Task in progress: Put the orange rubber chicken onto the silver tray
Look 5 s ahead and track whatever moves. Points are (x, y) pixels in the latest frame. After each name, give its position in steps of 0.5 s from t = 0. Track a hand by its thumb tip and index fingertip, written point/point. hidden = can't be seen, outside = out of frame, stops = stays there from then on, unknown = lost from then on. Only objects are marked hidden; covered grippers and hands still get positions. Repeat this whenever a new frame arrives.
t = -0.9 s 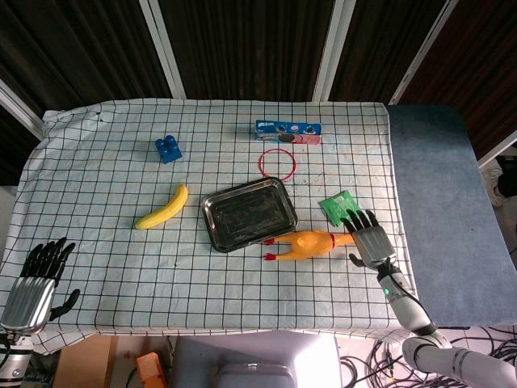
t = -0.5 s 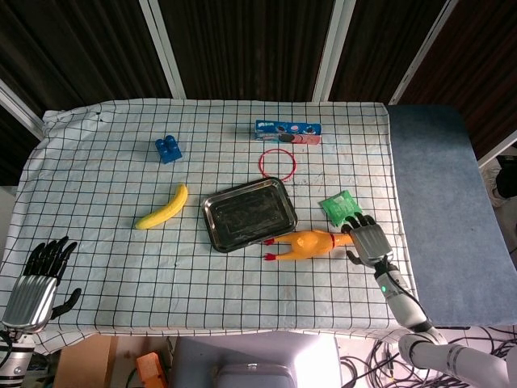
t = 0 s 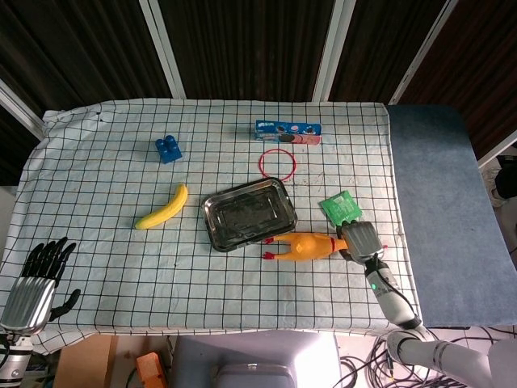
orange rubber chicken: (318, 247) (294, 255) (257, 256) (218, 254) (198, 247) (192, 249) (192, 245) (195, 246) stops
left robot hand: (78, 291)/(74, 244) (87, 296)/(86, 249) (109, 300)/(113, 253) (135, 292)/(142, 242) (162, 289)/(172, 234) (172, 276)/(178, 223) (173, 263)/(178, 228) (177, 264)/(181, 231) (176, 262)/(178, 217) (176, 262)/(179, 238) (176, 262)/(179, 238)
right robot hand: (342, 251)/(338, 232) (321, 259)/(314, 240) (285, 259)/(277, 241) (244, 255)/(236, 240) (224, 251)/(215, 234) (218, 253)/(209, 237) (220, 249)/(213, 233) (226, 249)/(218, 232) (228, 249)/(221, 231) stops

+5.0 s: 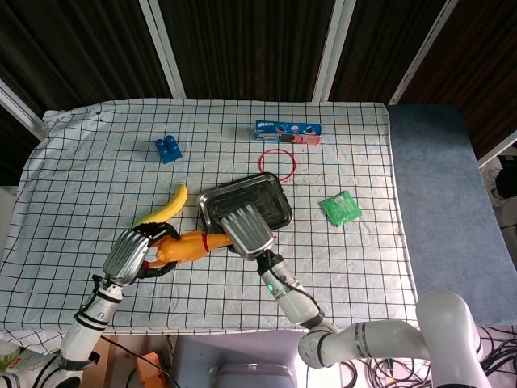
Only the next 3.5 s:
orange rubber chicken: (197, 246) (211, 230) (238, 211) (239, 211) (244, 211) (256, 204) (261, 193) (263, 205)
left robot hand: (176, 262)/(179, 238) (156, 260)/(151, 206) (121, 257)/(108, 203) (111, 254)/(97, 202) (111, 252)/(98, 201) (109, 249)/(94, 198) (101, 245)/(85, 196) (92, 247)/(77, 199)
right robot hand: (229, 248)/(222, 230) (246, 236)/(241, 218) (269, 219)/(264, 201) (270, 218)/(265, 201) (272, 210)/(262, 178) (280, 200)/(270, 162) (277, 193)/(269, 155) (280, 195)/(268, 154)

